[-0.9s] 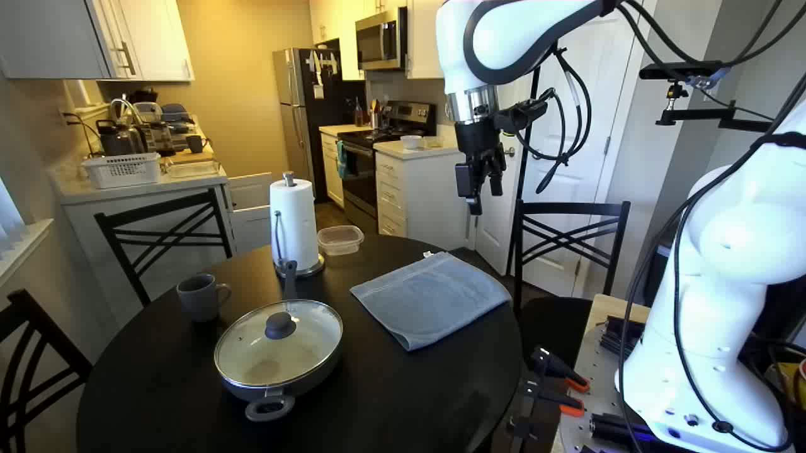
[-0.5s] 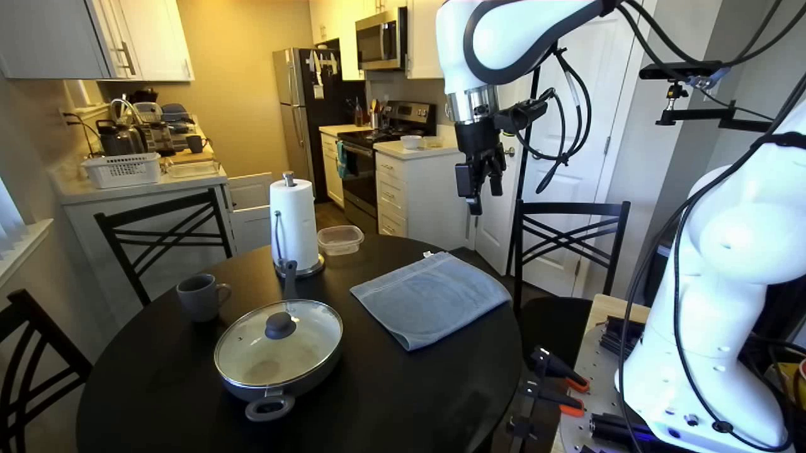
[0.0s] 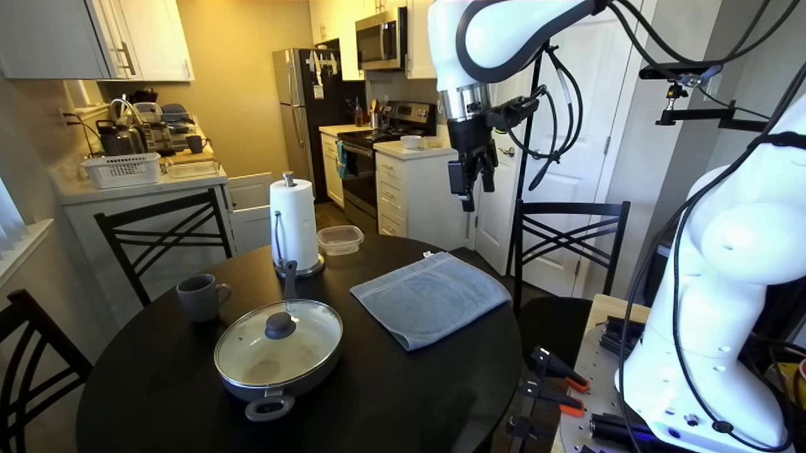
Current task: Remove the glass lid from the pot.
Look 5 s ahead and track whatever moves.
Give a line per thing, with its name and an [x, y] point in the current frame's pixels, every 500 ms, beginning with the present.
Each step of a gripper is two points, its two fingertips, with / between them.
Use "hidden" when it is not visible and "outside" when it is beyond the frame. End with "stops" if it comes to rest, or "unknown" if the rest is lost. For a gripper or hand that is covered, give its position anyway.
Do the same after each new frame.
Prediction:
gripper: [489, 192]/[470, 210] [426, 211]/[409, 232] [360, 241]/[347, 266] [320, 272]/[305, 298] [304, 294]/[289, 319] [293, 314]/[279, 339] [287, 314]/[274, 339] [287, 311]/[273, 335] stops

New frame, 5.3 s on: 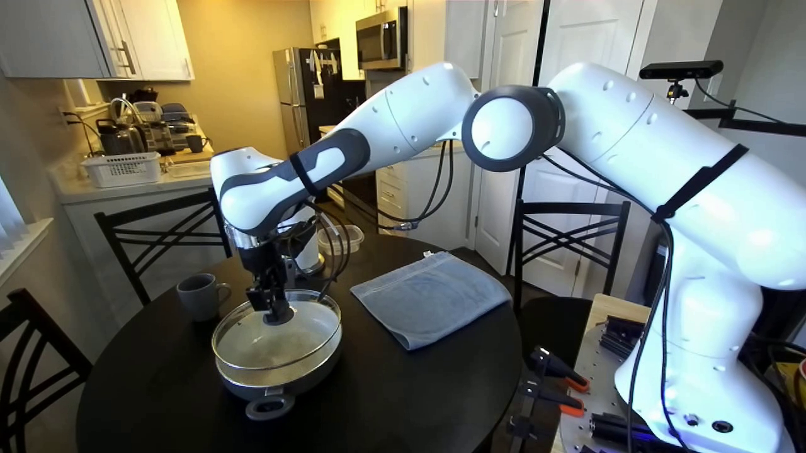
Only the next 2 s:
glass lid with gray knob: [276, 328] [313, 311] [350, 294] [386, 284] [414, 299]
gripper: [283, 305]/[274, 319] [295, 267]/[284, 280] [350, 250]/[338, 259] [395, 269]/[381, 275] [423, 283]/[410, 290]

